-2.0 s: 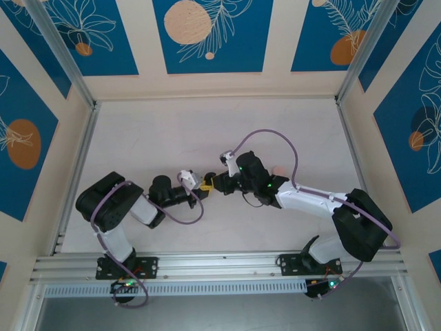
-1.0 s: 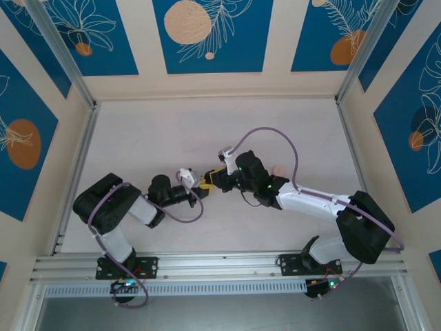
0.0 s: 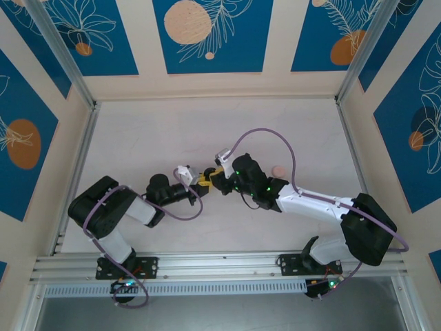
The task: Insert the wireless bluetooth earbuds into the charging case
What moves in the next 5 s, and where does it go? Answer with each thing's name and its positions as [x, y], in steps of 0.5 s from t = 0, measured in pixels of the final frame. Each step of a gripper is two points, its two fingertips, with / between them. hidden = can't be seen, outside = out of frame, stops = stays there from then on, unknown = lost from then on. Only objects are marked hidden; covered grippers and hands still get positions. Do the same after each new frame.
robot's right gripper: [212, 175]/[216, 173] [210, 175]/[213, 172] [205, 179]/[215, 170] [209, 169]/[220, 161] [217, 168]/[221, 165] [215, 173]/[217, 172] [214, 173]/[215, 172] [211, 172]/[212, 171] [209, 173]/[211, 172] stops

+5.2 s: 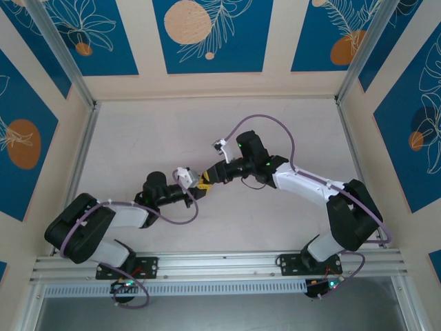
robot's right gripper: [204, 175]/[206, 174] [204, 176]/[207, 174] [234, 162]/[238, 161] [250, 171]/[256, 171] [249, 173]/[258, 173] [249, 175]/[261, 174] [251, 178]/[262, 176] [251, 185]/[261, 184] [255, 172]/[265, 170] [255, 178]/[263, 175] [256, 179]/[260, 178]

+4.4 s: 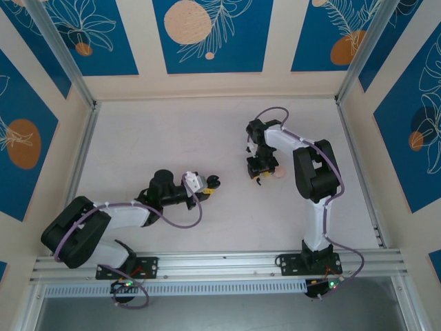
black round charging case: [213, 182] [213, 183] [214, 183] [216, 182] [220, 181] [225, 182] [228, 183] [231, 182] [231, 181] [232, 179] [232, 176]
black earbud: [212, 181] [213, 181] [213, 182] [215, 181] [219, 179] [224, 180] [227, 182] [230, 181] [231, 180] [231, 178] [230, 176]
black earbud: [258, 181] [259, 182] [259, 182] [258, 183] [258, 185] [255, 185] [253, 184] [250, 181] [249, 177] [246, 175] [241, 174]
robot's left gripper: [213, 186]/[214, 189] [213, 186]/[214, 190] [213, 187]/[214, 190] [215, 186]/[216, 189] [219, 185]/[220, 188] [224, 186]/[225, 189] [228, 187]/[229, 190] [230, 186]/[231, 188] [231, 186]/[232, 188] [232, 182]/[233, 185] [233, 178]/[234, 181]
robot's right gripper: [255, 178]/[264, 176] [256, 179]/[260, 178] [256, 180]/[260, 179] [256, 181]/[260, 180] [256, 181]/[260, 180] [254, 181]/[257, 180] [251, 179]/[255, 179] [249, 175]/[253, 175] [248, 172]/[251, 172] [246, 166]/[249, 167] [237, 164]/[239, 164]

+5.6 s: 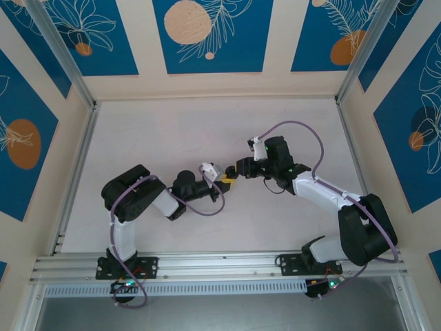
black round charging case: [232, 172] [232, 172] [232, 173] [232, 173] [233, 173] [235, 175] [236, 179] stops
black earbud: [230, 172] [230, 172] [230, 173] [230, 173] [232, 173] [234, 174] [235, 178] [236, 181] [236, 181] hidden hidden
black earbud: [236, 173] [235, 173] [234, 174] [234, 174] [234, 175] [236, 177] [237, 181] [238, 184] [238, 184] hidden hidden
robot's left gripper: [233, 177]/[234, 179] [233, 177]/[234, 179] [233, 177]/[235, 180] [234, 178]/[235, 181] [235, 177]/[236, 180] [236, 179]/[237, 182] [238, 185]/[239, 188] stops
robot's right gripper: [235, 165]/[238, 165] [236, 167]/[239, 166] [236, 167]/[238, 166] [235, 169]/[238, 168] [235, 171]/[240, 169] [239, 166]/[245, 164] [241, 169]/[246, 167] [236, 172]/[240, 171] [235, 173]/[238, 172] [237, 174]/[240, 171] [237, 174]/[242, 173]

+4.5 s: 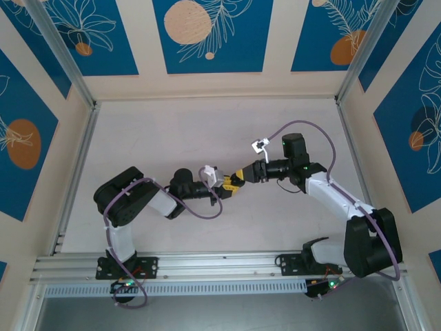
black round charging case: [237, 181] [237, 181] [237, 181] [237, 178] [236, 173] [236, 171] [235, 176] [233, 179] stops
robot's left gripper: [238, 184]/[239, 187] [238, 184]/[239, 187] [238, 183]/[239, 187] [238, 184]/[239, 187] [236, 176]/[237, 177] [238, 175]/[239, 175] [235, 179]/[238, 179] [230, 182]/[236, 181] [208, 171]/[221, 171] [131, 153]/[159, 153] [130, 166]/[155, 168]
robot's right gripper: [237, 174]/[240, 171] [237, 175]/[242, 173] [235, 176]/[238, 174] [243, 174]/[247, 171] [248, 169]/[253, 166] [248, 170]/[253, 167] [248, 170]/[253, 167] [248, 170]/[253, 167] [250, 168]/[259, 165] [273, 155]/[296, 154] [282, 153]/[304, 154]

